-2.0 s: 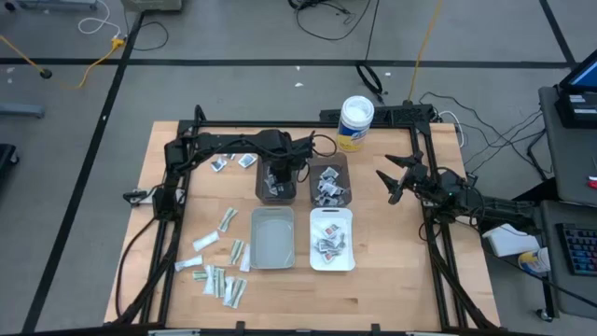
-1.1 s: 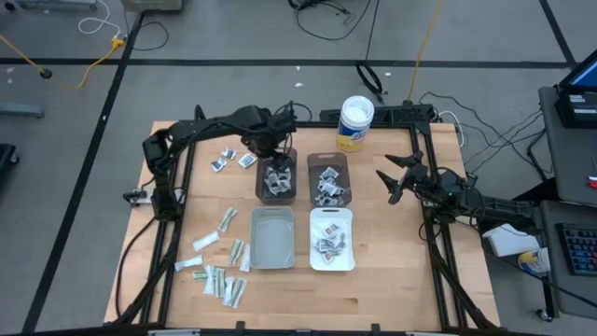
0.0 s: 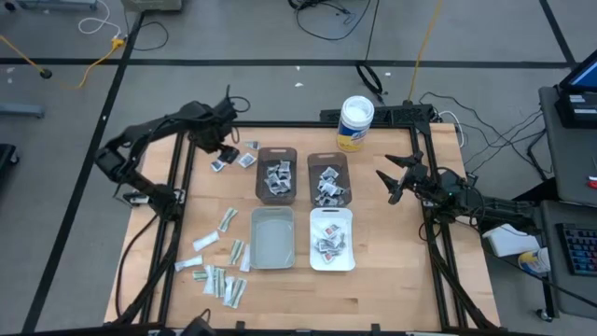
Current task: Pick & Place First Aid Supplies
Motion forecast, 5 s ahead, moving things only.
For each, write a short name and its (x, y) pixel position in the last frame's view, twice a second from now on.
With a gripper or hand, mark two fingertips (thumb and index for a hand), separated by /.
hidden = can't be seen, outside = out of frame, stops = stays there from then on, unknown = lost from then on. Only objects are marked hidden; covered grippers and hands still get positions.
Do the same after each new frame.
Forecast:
small blue-white packet: (218, 164) (218, 164) (218, 164) (219, 164) (223, 165) (228, 165) (237, 163) (246, 161) (258, 164) (272, 173) (276, 183)
robot's left gripper: (212, 153)/(225, 160) (210, 154)/(223, 161) (214, 163)/(225, 170) (217, 164)/(226, 171) (222, 167)/(223, 168) (223, 166)/(223, 166) (214, 164)/(214, 164) (228, 159)/(228, 159) (258, 157)/(258, 157) (268, 163)/(268, 163) (272, 179)/(272, 179)

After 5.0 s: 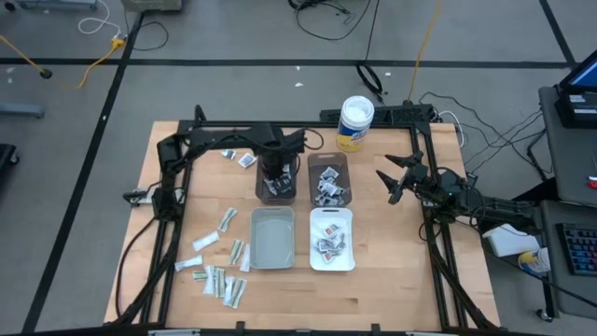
robot's left gripper: (272, 179)/(272, 179) (272, 182)/(273, 183) (268, 175)/(275, 187) (265, 163)/(274, 175) (250, 148)/(261, 158) (226, 136)/(239, 142) (226, 146)/(238, 151) (227, 155)/(238, 161) (229, 158)/(231, 159) (230, 156)/(231, 156) (224, 153)/(224, 153)

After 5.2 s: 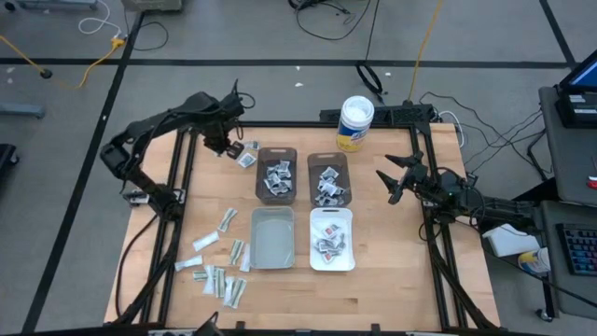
small blue-white packet: (224, 151) (244, 163) (263, 176) (275, 183) stops
robot's left gripper: (220, 154)/(220, 154) (248, 157)/(248, 157) (271, 168)/(271, 168) (275, 181)/(275, 181) (274, 180)/(276, 186) (272, 177)/(278, 191) (269, 161)/(274, 177) (258, 136)/(266, 149) (244, 124)/(252, 136) (247, 136)/(252, 148) (249, 139)/(253, 149)

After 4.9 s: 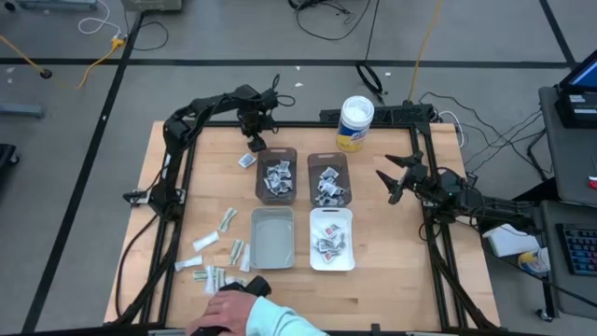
small blue-white packet: (252, 145) (253, 144) (251, 138) (248, 139) (264, 157) (274, 184) (277, 188) (275, 185) stops
human hand: (207, 334)/(187, 330) (204, 334)/(184, 332) (195, 334)/(178, 332) (188, 334)/(172, 332) outside outside outside outside outside outside outside
robot's left gripper: (249, 138)/(253, 150) (248, 145)/(249, 146) (246, 136)/(246, 136) (240, 135)/(240, 135) (262, 154)/(263, 154) (272, 173)/(272, 174) (278, 179)/(278, 179) (278, 173)/(281, 183) (270, 161)/(279, 174) (254, 153)/(265, 163) (237, 148)/(248, 160)

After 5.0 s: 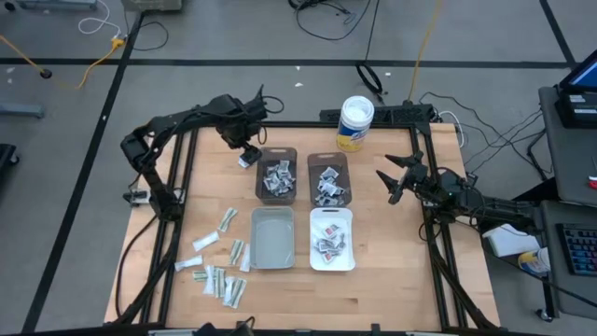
small blue-white packet: (247, 161) (247, 161) (246, 162) (246, 164) (247, 167) (244, 167) (239, 165) (243, 164) (264, 171) (281, 185) (285, 191)
robot's left gripper: (237, 148)/(248, 160) (244, 152)/(252, 163) (243, 158)/(251, 168) (242, 160)/(247, 167) (248, 163)/(250, 167) (245, 167)/(245, 167) (239, 161)/(239, 161) (233, 158)/(233, 158) (264, 160)/(264, 160) (282, 180)/(282, 180) (287, 185)/(288, 188)

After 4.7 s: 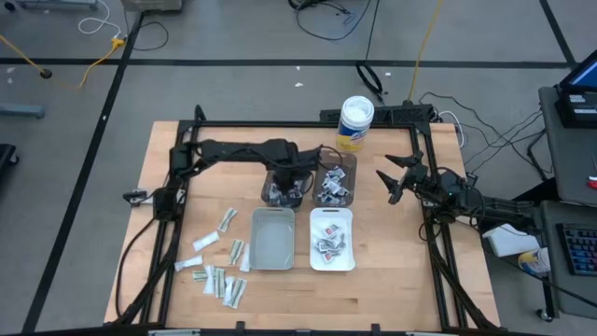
robot's left gripper: (285, 185)/(285, 185) (288, 185)/(290, 193) (285, 178)/(291, 194) (267, 174)/(280, 186) (238, 191)/(252, 202) (215, 201)/(229, 211) (219, 209)/(233, 219) (219, 212)/(232, 221) (222, 213)/(228, 218) (225, 216)/(225, 216) (222, 211)/(222, 212)

